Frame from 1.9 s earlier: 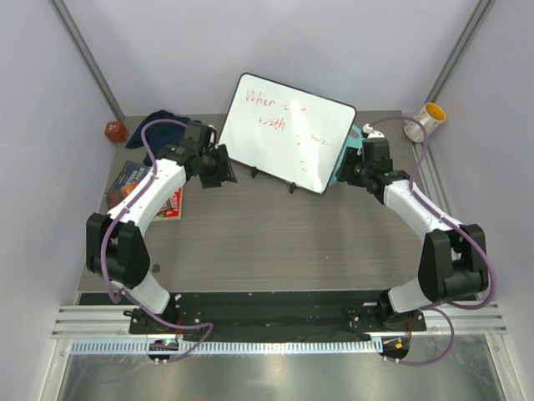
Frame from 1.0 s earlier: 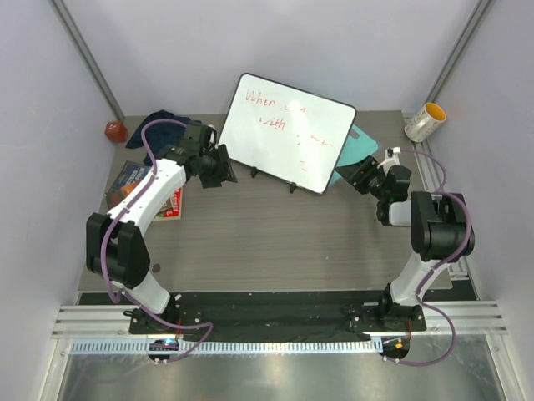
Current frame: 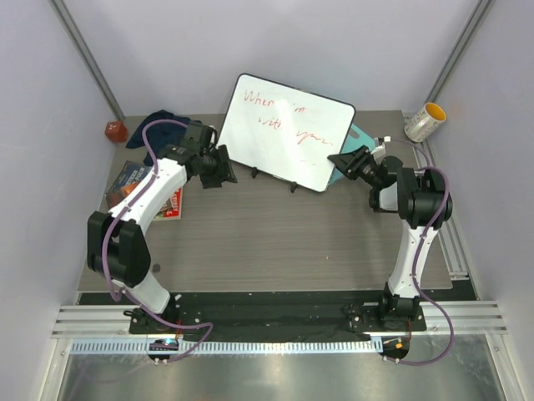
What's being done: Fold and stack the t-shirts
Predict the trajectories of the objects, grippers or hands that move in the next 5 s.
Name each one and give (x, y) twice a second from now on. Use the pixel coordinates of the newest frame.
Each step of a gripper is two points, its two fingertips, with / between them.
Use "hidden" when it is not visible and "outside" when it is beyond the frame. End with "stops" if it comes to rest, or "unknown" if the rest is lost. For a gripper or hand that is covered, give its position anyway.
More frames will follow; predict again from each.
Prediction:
whiteboard with red writing: (286, 133) (280, 129) (274, 125) (276, 124) (277, 124) (277, 124) (277, 124) (277, 123) (277, 121) stops
robot's left gripper: (223, 185)/(236, 180) (223, 185)/(236, 181) (223, 185)/(236, 181) (223, 187)/(235, 183) (223, 188)/(236, 184) (226, 194)/(239, 189) (241, 180)/(252, 175) (245, 180)/(256, 175) (253, 173)/(265, 168) (268, 168)/(280, 164) (258, 182)/(271, 177)
robot's right gripper: (328, 158)/(330, 161) (319, 150)/(319, 150) (317, 136)/(317, 136) (320, 135)/(326, 140) (327, 147)/(335, 154) (315, 166)/(330, 171) (281, 195)/(296, 198) (270, 181)/(286, 183) (277, 173)/(294, 175) (287, 166)/(304, 169) (286, 178)/(303, 181)

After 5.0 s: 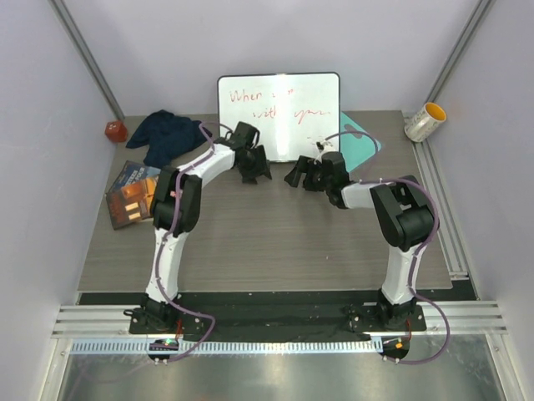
navy blue t-shirt: (169, 137) (169, 137) (169, 137) (169, 137) (169, 137) (169, 137) (169, 137) (171, 136) (169, 111) (176, 130) (223, 226)
robot's left gripper: (258, 182)/(271, 177) (242, 202)/(256, 197) (178, 136)/(191, 126) (167, 167)/(178, 155) (159, 156)/(172, 144) (149, 147)/(160, 134) (160, 154)/(167, 146) (167, 147)/(167, 147) (158, 80)/(158, 80) (150, 75)/(151, 75) (242, 209)/(243, 209)
robot's right gripper: (286, 178)/(303, 181) (280, 204)/(298, 205) (282, 238)/(300, 238) (288, 246)/(306, 246) (285, 250)/(302, 250) (283, 250)/(300, 250) (282, 247)/(299, 248) (282, 247)/(298, 248) (281, 247)/(296, 249) (279, 243)/(294, 245) (273, 189)/(289, 188)

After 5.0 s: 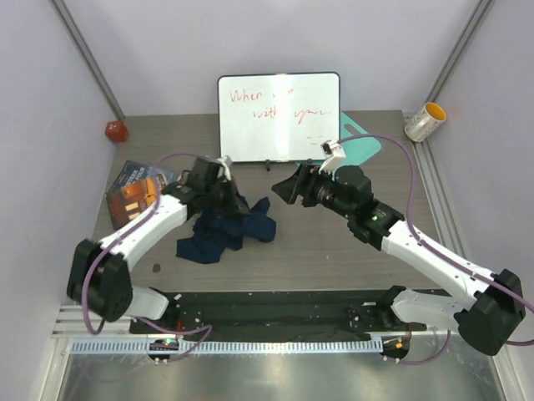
navy blue t-shirt: (225, 231) (264, 224) (261, 225) (259, 225) (261, 226) (261, 226) (263, 226) (273, 219) (288, 214) (299, 219) (305, 231)
robot's left gripper: (248, 213)/(249, 213) (304, 244)/(308, 244) (281, 219)/(301, 221) (221, 217)/(244, 213) (215, 228)/(238, 223) (215, 230)/(237, 224) (216, 232)/(238, 226) (216, 232)/(239, 226) (216, 233)/(239, 226) stops
robot's right gripper: (274, 187)/(290, 187) (294, 198)/(313, 198) (303, 202)/(323, 204) (283, 208)/(303, 208) (258, 208)/(278, 205) (255, 218)/(271, 214) (264, 216)/(264, 216) (291, 182)/(291, 182) (330, 167)/(330, 167) (354, 169)/(354, 169) (366, 198)/(375, 200)

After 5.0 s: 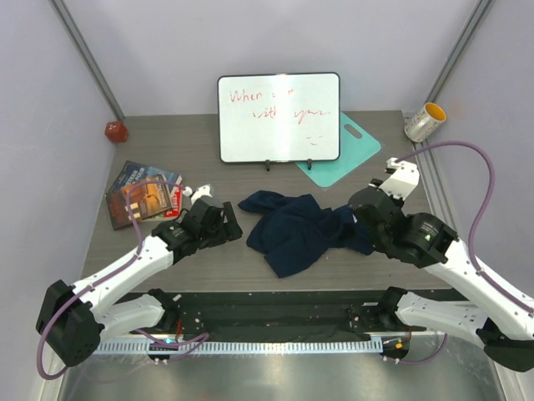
robot's left gripper: (217, 237)/(240, 230) (217, 237)/(240, 230) (217, 237)/(240, 230) (217, 237)/(240, 230) (214, 238)/(236, 231) (205, 236)/(227, 228) (204, 239)/(227, 230) (203, 239)/(226, 230) (203, 239)/(226, 230) (204, 242)/(227, 233) (206, 242)/(229, 234)
robot's right gripper: (365, 199)/(373, 201) (304, 215)/(318, 214) (282, 243)/(296, 239) (260, 263)/(275, 255) (259, 264)/(275, 255) (265, 267)/(281, 257) (264, 269)/(281, 259) (269, 266)/(277, 261) (273, 262)/(273, 262) (279, 228)/(279, 228) (317, 189)/(317, 189)

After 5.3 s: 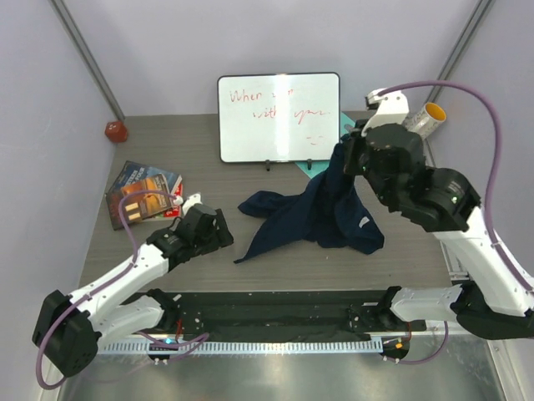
navy blue t-shirt: (316, 209) (321, 210) (322, 211) (323, 211) (323, 213) (322, 211) (313, 200) (293, 205) (277, 219) (277, 206) (278, 181)
robot's left gripper: (208, 245)/(231, 236) (217, 246)/(241, 239) (232, 249)/(256, 245) (253, 256)/(276, 256) (277, 259)/(281, 259) (256, 230)/(256, 230) (180, 185)/(180, 185) (131, 181)/(131, 181) (126, 189)/(126, 189) (167, 173)/(167, 173) (146, 91)/(147, 90)
robot's right gripper: (346, 143)/(346, 143) (359, 132)/(360, 132) (365, 133)/(365, 133) (363, 137)/(363, 137) (365, 143)/(365, 143) (376, 149)/(376, 149) (422, 143)/(422, 143) (445, 140)/(445, 140) (435, 136)/(435, 136) (382, 121)/(382, 121) (385, 61)/(385, 61)

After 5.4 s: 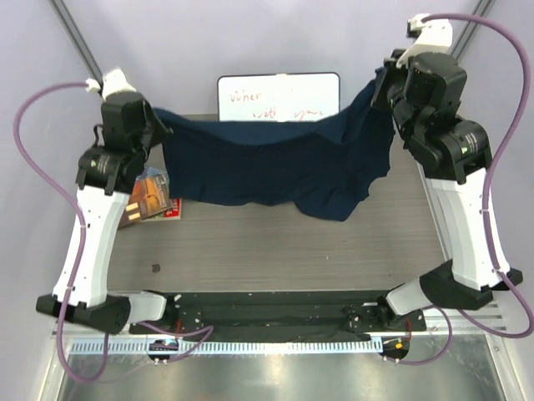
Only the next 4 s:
navy blue t-shirt: (279, 161) (288, 171) (295, 180) (300, 181) (301, 169) (301, 156) (297, 139) (293, 123) (294, 140)
robot's left gripper: (161, 123)/(161, 123) (170, 193)/(170, 193) (166, 178)/(166, 178) (181, 99)/(181, 99) (169, 97)/(170, 96) (170, 152)/(170, 152) (172, 91)/(172, 91) (157, 95)/(157, 95) (146, 126)/(146, 126)
robot's right gripper: (380, 77)/(380, 77) (440, 137)/(440, 137) (407, 109)/(407, 109) (393, 65)/(393, 65) (419, 32)/(419, 32) (395, 90)/(395, 90) (392, 42)/(392, 42) (410, 23)/(410, 23) (433, 18)/(433, 18)

